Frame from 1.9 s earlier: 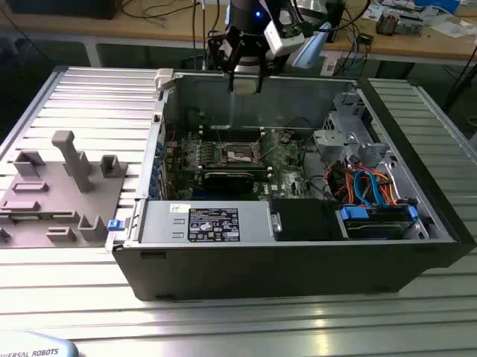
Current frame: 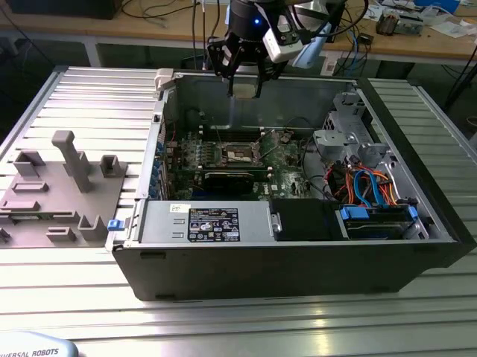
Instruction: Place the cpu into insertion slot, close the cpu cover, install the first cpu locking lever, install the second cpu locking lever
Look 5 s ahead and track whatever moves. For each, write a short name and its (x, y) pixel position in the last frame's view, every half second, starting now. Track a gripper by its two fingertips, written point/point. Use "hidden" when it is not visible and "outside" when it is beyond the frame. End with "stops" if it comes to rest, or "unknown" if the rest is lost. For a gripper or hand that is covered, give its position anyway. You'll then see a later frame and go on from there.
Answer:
silver CPU chip: (244, 91) (244, 91) (244, 92) (244, 94) (243, 97) (243, 99) stops
gripper: (255, 96)/(232, 95) (255, 96)/(232, 95) (255, 97)/(232, 96) (255, 99)/(232, 97) (255, 100)/(232, 98) (254, 104)/(232, 103) stops

